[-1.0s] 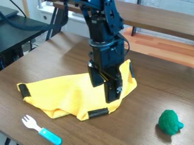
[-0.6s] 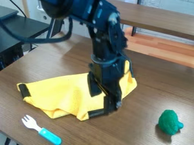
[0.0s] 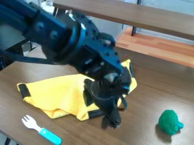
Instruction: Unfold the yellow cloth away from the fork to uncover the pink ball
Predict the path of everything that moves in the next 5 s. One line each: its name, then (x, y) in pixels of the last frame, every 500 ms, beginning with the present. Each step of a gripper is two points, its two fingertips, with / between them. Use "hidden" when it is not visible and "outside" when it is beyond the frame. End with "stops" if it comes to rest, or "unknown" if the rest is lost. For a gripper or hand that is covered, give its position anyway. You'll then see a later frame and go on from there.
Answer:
yellow cloth: (79, 92) (79, 92) (79, 92) (79, 92) (78, 95) (80, 93) (81, 89) (81, 87) (80, 84) (78, 80) (77, 78)
black robot gripper: (89, 105)/(104, 127) (90, 105)/(106, 127) (95, 102)/(109, 120) (99, 100)/(111, 114) (98, 110)/(103, 116) (99, 86)/(102, 90) (94, 65)/(97, 68) (89, 60)/(92, 63) (84, 54)/(87, 57) (79, 48)/(82, 51) (76, 43)/(80, 46)

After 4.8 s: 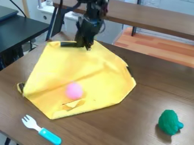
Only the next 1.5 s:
pink ball: (74, 91) (74, 89) (74, 88) (74, 87)
black robot gripper: (76, 44)/(80, 47) (76, 40)/(81, 46) (75, 36)/(81, 44) (74, 32)/(82, 44)

